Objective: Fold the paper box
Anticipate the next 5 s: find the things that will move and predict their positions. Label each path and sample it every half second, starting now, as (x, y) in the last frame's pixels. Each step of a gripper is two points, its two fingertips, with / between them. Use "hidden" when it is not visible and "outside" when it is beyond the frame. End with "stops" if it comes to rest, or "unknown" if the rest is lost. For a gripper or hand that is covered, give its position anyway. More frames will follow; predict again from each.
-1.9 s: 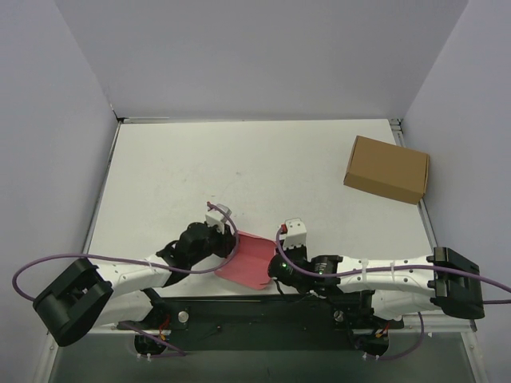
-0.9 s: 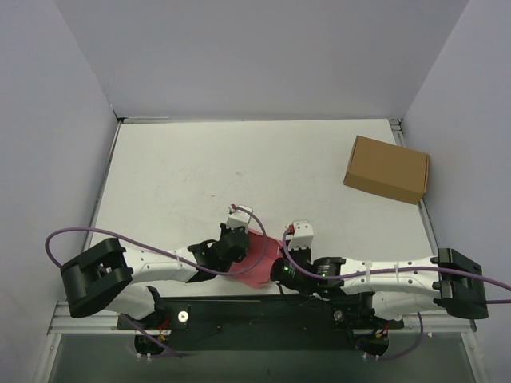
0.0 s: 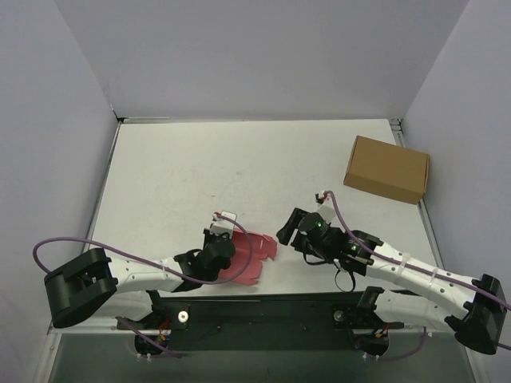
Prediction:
pink paper box: (247, 256) (244, 256) (244, 255) (243, 255) (241, 253) (238, 250) stops
robot's left gripper: (222, 232)/(223, 232) (219, 231)/(221, 232) (218, 232)/(219, 232) (217, 232)/(219, 232) (215, 232)/(216, 232) stops
robot's right gripper: (278, 234)/(297, 240) (258, 232)/(271, 239) (256, 227)/(268, 233) (254, 229)/(265, 235) (247, 228)/(256, 234) (247, 222)/(251, 226) (247, 218)/(249, 222) (249, 213)/(257, 223) (252, 238)/(265, 241) stops

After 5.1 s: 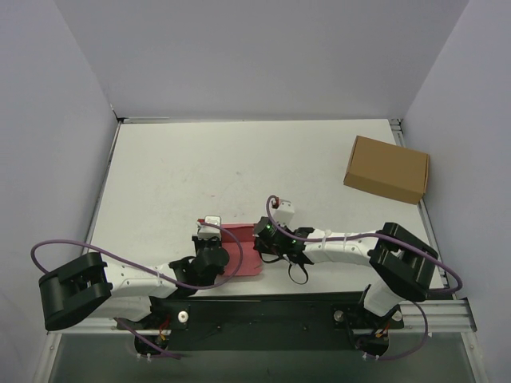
robot's right gripper: (256, 241)/(265, 243) (256, 242)/(264, 243) (248, 239)/(254, 239) (248, 244)/(255, 244) (266, 247)/(269, 248) (263, 247)/(267, 247) (259, 243)/(262, 243) (257, 243)/(260, 243) (256, 243)/(259, 244) stops

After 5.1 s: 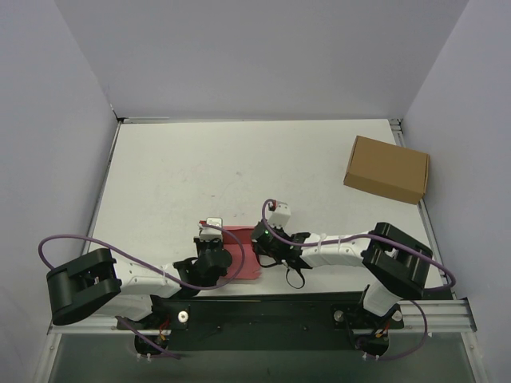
pink paper box: (237, 251) (236, 252) (236, 251) (236, 251) (233, 251) (230, 251) (231, 250) (235, 246) (238, 243) (240, 241) (241, 239)
robot's right gripper: (253, 241)/(256, 241) (249, 244)/(252, 245) (248, 249)/(259, 250) (273, 226)/(288, 228) (259, 242)/(273, 240) (249, 244)/(259, 242) (247, 242)/(254, 239) (246, 233)/(254, 229) (249, 230)/(254, 228) (248, 223)/(253, 222) (250, 221)/(254, 220)

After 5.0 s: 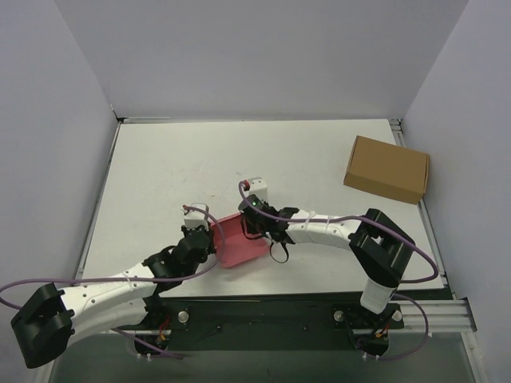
pink paper box: (240, 239) (247, 239) (250, 239) (251, 239) (253, 237) (254, 237) (253, 241) (253, 245) (253, 248) (256, 244) (257, 243)
robot's left gripper: (210, 231)/(212, 231) (220, 226)/(222, 227) (222, 226)/(224, 226) (224, 226)/(226, 226) (227, 223)/(228, 223) (228, 223)/(229, 224) (221, 226)/(222, 226) (232, 231)/(233, 231) (236, 232)/(241, 235) (239, 222)/(253, 230) (208, 186)/(230, 192)
robot's right gripper: (250, 221)/(254, 220) (261, 220)/(266, 219) (264, 221)/(269, 221) (266, 222)/(271, 222) (269, 218)/(274, 218) (270, 221)/(281, 221) (264, 238)/(285, 231) (269, 239)/(289, 233) (281, 238)/(302, 235) (283, 237)/(303, 235) (271, 234)/(290, 231)

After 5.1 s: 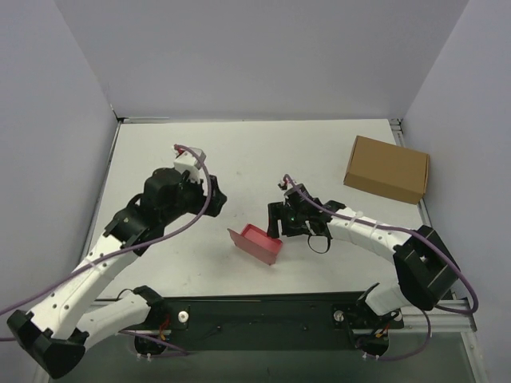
pink paper box: (257, 243) (262, 239) (268, 235) (273, 231) stops
robot's left gripper: (204, 191)/(226, 197) (205, 258)/(222, 257) (233, 241)/(246, 238) (228, 195)/(242, 195) (227, 218)/(241, 225) (234, 226)/(246, 235) (244, 218)/(254, 226) (247, 219)/(253, 224) (248, 221)/(252, 224) (249, 220)/(252, 223) (251, 219)/(252, 220)
robot's right gripper: (269, 234)/(288, 231) (264, 235)/(282, 233) (255, 257)/(273, 254) (264, 245)/(284, 244) (296, 219)/(314, 218) (291, 218)/(307, 211) (287, 215)/(300, 208) (286, 214)/(294, 209) (287, 214)/(295, 210) stops

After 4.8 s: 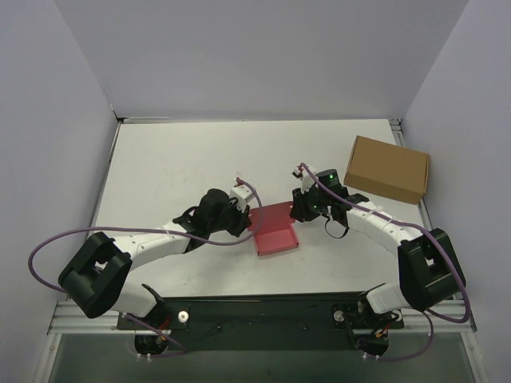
pink paper box: (274, 228) (274, 226) (267, 220) (270, 220) (266, 219) (263, 218) (258, 213) (258, 212) (259, 214) (263, 214) (266, 213)
robot's left gripper: (249, 221)/(251, 222) (252, 218)/(252, 218) (249, 209)/(249, 209) (249, 210)/(249, 210) (252, 212)/(252, 212) (242, 203)/(251, 208) (219, 194)/(236, 203) (233, 197)/(243, 204) (235, 188)/(244, 195) (244, 194)/(245, 196) (254, 193)/(254, 193)
robot's right gripper: (291, 215)/(295, 213) (290, 215)/(293, 213) (287, 213)/(290, 212) (287, 210)/(290, 209) (289, 214)/(293, 213) (283, 210)/(286, 209) (279, 211)/(283, 209) (280, 213)/(283, 211) (280, 214)/(283, 212) (281, 214)/(284, 212) (290, 205)/(293, 203)

